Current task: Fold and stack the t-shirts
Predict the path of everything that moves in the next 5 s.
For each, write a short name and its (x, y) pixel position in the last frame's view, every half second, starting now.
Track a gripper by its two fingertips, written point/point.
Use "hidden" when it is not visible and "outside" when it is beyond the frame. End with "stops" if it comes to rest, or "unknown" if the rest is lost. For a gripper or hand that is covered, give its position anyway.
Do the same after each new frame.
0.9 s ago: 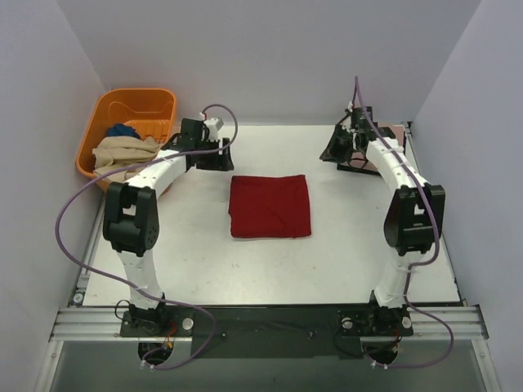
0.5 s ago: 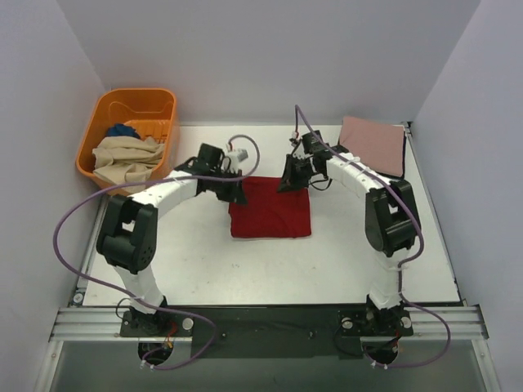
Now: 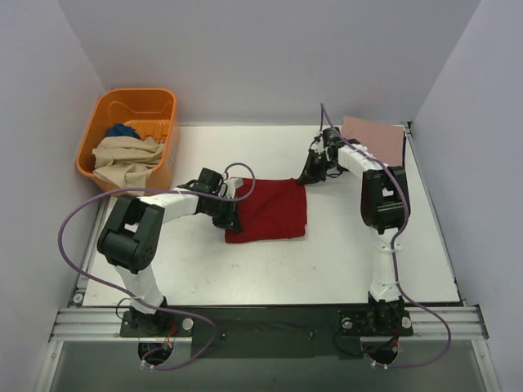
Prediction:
folded red t-shirt: (267, 210) (264, 210) (264, 210) (265, 209) (268, 211) (268, 211) (268, 211) (268, 211) (269, 207) (290, 184) (320, 154)
robot's left gripper: (242, 231)/(242, 231) (249, 207)/(249, 207) (246, 190)/(246, 190) (237, 183)/(237, 183) (234, 173)/(234, 173) (239, 193)/(239, 193) (236, 199)/(236, 199) (228, 185)/(235, 184) (223, 196)/(231, 195) (215, 176)/(223, 176) (212, 178)/(221, 178)
robot's right gripper: (297, 183)/(299, 184) (305, 164)/(307, 165) (289, 229)/(292, 230) (300, 236)/(302, 237) (301, 217)/(303, 218) (295, 192)/(297, 193) (310, 193)/(312, 194) (303, 193)/(322, 200) (294, 204)/(297, 205) (314, 167)/(316, 168) (339, 138)/(342, 138)

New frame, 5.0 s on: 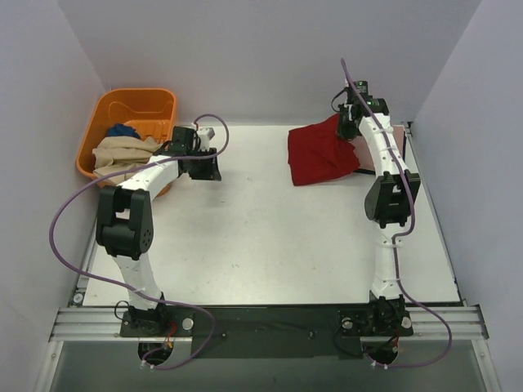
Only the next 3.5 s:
folded red t-shirt: (322, 152) (342, 146) (359, 143) (371, 145) (383, 146) stops
robot's left gripper: (212, 178)/(221, 178) (212, 178)/(220, 178) (211, 178)/(220, 179) (210, 183)/(218, 184) (207, 187)/(215, 189) (208, 188)/(217, 191) (201, 186)/(215, 191) (170, 217)/(188, 221)
robot's right gripper: (340, 137)/(343, 137) (360, 131)/(363, 131) (381, 126)/(385, 126) (406, 127)/(409, 128) (410, 138)/(414, 139) (413, 133)/(442, 140) (369, 140)/(402, 144) (342, 223)/(371, 227)

